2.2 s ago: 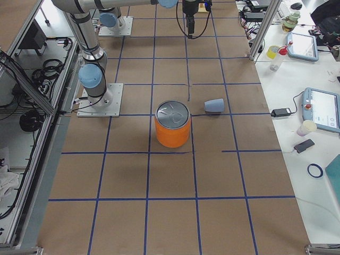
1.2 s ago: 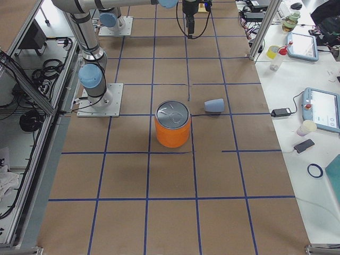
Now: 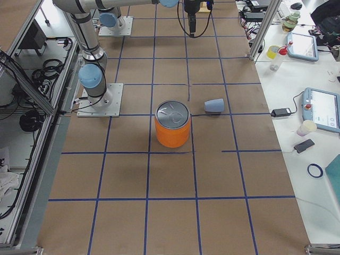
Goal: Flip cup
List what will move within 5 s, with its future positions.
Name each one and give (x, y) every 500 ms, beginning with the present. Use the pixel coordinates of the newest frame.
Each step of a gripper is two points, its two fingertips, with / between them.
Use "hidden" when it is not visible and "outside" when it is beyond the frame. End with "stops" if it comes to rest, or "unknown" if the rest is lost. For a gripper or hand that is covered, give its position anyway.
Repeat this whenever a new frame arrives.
light blue cup: (214, 106) (214, 106) (214, 106) (214, 106) (214, 106) (214, 106) (214, 106) (214, 99) (211, 86) (206, 68) (201, 50)
robot's right gripper: (191, 26)/(192, 37) (201, 41)/(201, 52) (213, 75)/(215, 86) (218, 97)/(221, 109) (217, 100)/(220, 112) (216, 101)/(219, 113) (215, 103)/(218, 114) (216, 99)/(219, 109) (213, 76)/(219, 84) (203, 54)/(212, 59) (195, 49)/(206, 49)

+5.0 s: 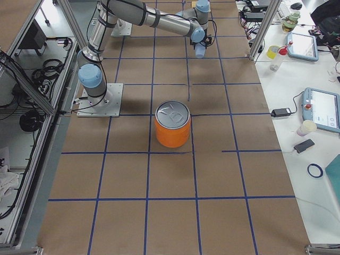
light blue cup: (200, 49) (197, 49) (194, 49) stops
robot's left gripper: outside outside outside outside outside outside outside (188, 4)/(188, 8) (193, 21)/(194, 21) (195, 33)/(196, 31) (194, 40)/(195, 38)
robot's right gripper: (195, 49)/(205, 49) (189, 51)/(199, 50) (188, 51)/(198, 49) (187, 51)/(197, 49) (187, 48)/(198, 46) (189, 39)/(202, 37) (189, 32)/(203, 32) (185, 30)/(199, 35) (185, 27)/(193, 36) (185, 22)/(187, 33) (186, 22)/(186, 33)

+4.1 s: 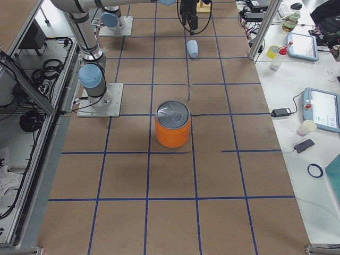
light blue cup: (192, 49) (192, 49) (192, 49) (193, 48) (195, 46) (197, 44) (199, 36) (201, 24) (203, 14) (204, 17) (205, 20)
robot's left gripper: (194, 23)/(195, 23) (194, 34)/(196, 33) (194, 41)/(195, 38) (193, 45)/(195, 42) (194, 45)/(195, 43) (196, 42)/(197, 42) (204, 33)/(204, 33) (202, 21)/(202, 21) (203, 13)/(203, 13) (206, 18)/(206, 18) (205, 19)/(205, 20)
robot's right gripper: (185, 26)/(192, 35) (185, 22)/(187, 33) (185, 22)/(185, 33) (184, 23)/(183, 34) stops

